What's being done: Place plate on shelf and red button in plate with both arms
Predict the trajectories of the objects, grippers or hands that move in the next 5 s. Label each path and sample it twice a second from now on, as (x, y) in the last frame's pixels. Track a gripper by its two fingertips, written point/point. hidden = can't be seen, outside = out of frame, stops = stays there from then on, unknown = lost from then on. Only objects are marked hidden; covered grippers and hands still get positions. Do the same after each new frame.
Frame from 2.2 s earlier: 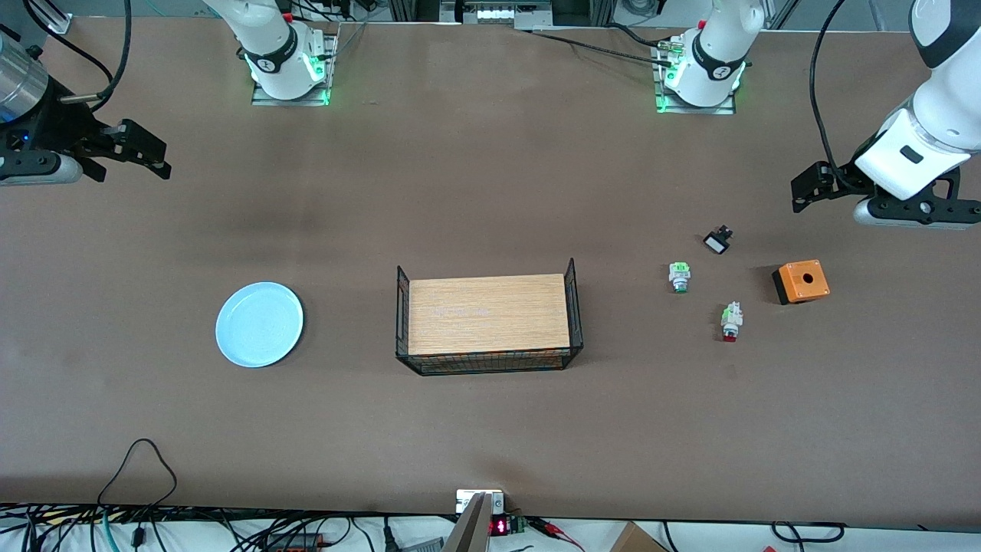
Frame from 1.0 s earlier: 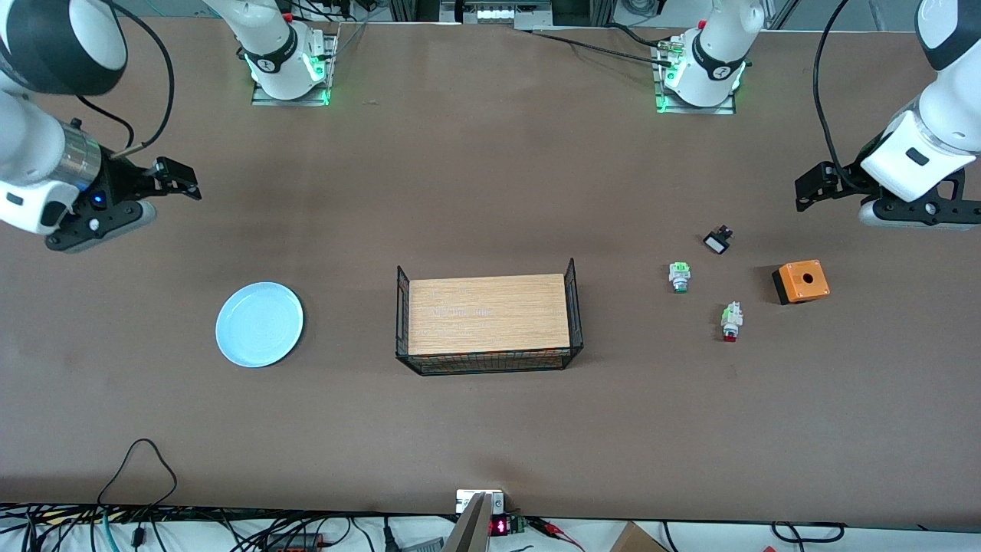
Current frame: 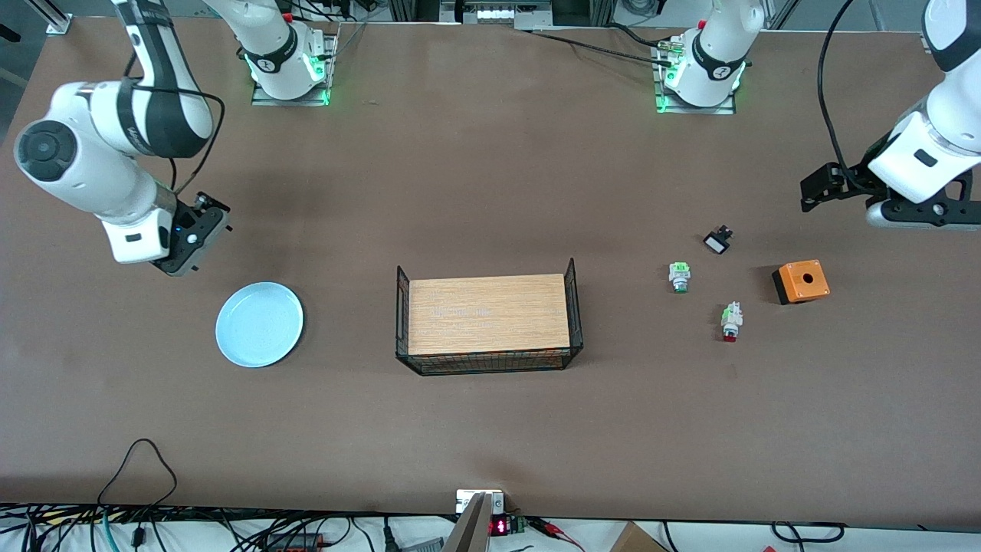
light blue plate: (259, 324) (259, 324) (259, 324) (259, 324) (259, 324) (256, 329) (249, 339) (250, 351) (289, 349) (356, 325) (421, 291)
robot's right gripper: (195, 267)/(226, 231) (220, 289)/(243, 252) (243, 304)/(263, 269) (252, 304)/(269, 274) (263, 298)/(273, 281) (268, 292)/(269, 291) (261, 298)/(262, 297) (256, 306)/(256, 304) (289, 301)/(289, 300) (360, 271)/(360, 270) (422, 239)/(422, 237)

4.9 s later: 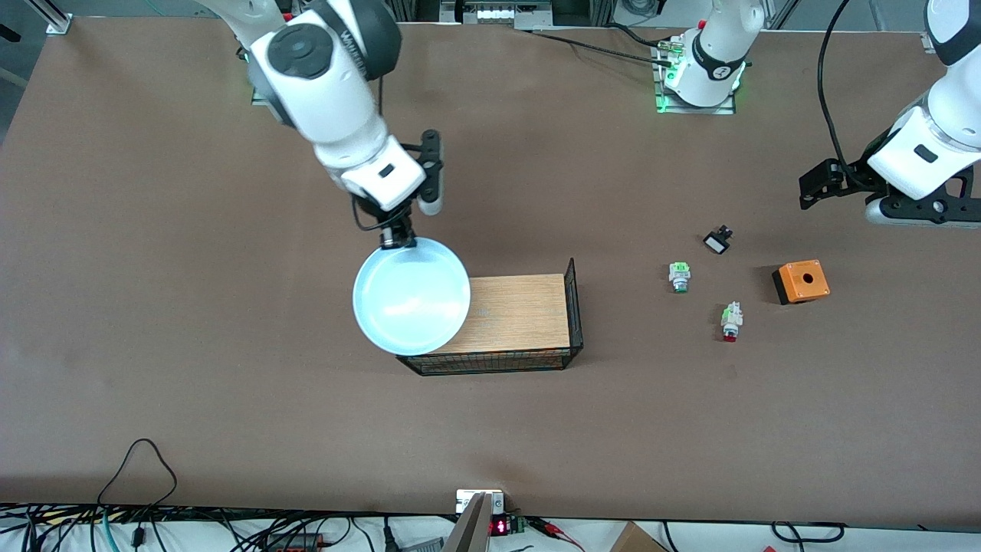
light blue plate: (411, 296) (450, 276) (470, 290) (478, 302) stops
robot's left gripper: (803, 204)/(864, 207) (803, 204)/(864, 207) (802, 204)/(863, 207) (793, 205)/(852, 209) (762, 266)/(812, 268) (725, 310)/(767, 314) (713, 316)/(743, 320) (722, 320)/(736, 324) (710, 297)/(726, 304) (612, 251)/(630, 258) (505, 267)/(523, 271)
robot's right gripper: (409, 245)/(409, 244) (453, 228)/(453, 227) (472, 247)/(472, 246) (480, 258)/(480, 255) (464, 267)/(471, 241) (350, 270)/(387, 231) (219, 260)/(277, 238) (136, 222)/(197, 214) (117, 205)/(178, 200) (102, 191)/(160, 189) (113, 184)/(170, 185)

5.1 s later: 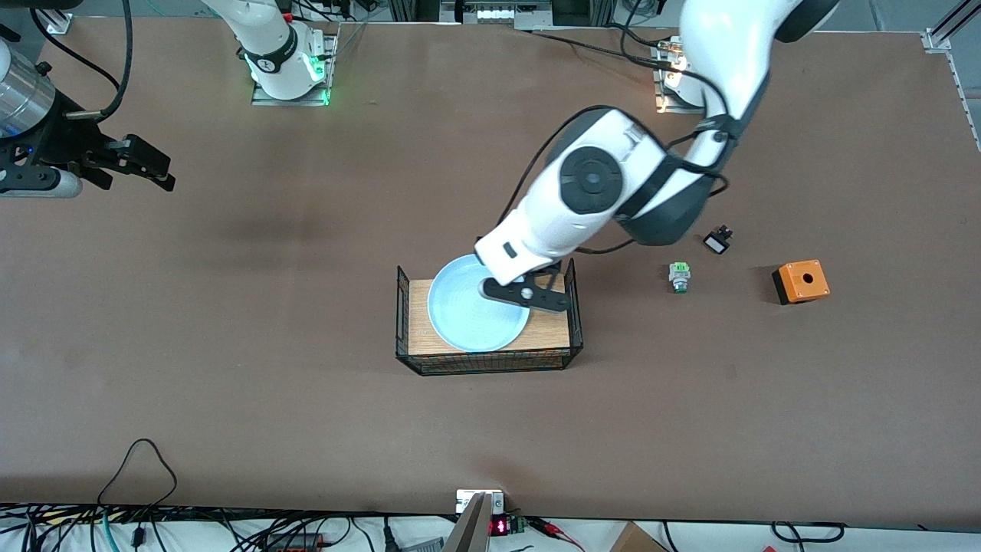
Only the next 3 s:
robot's left gripper: (495, 267)/(512, 271) (482, 283)/(499, 286) (474, 285)/(521, 294) (574, 270)/(628, 271) (695, 248)/(755, 253) (782, 222)/(844, 224) (796, 194)/(858, 196)
robot's right gripper: (111, 184)/(169, 186) (108, 188)/(165, 190) (106, 190)/(164, 192) (97, 192)/(156, 195) (83, 192)/(144, 195) stops

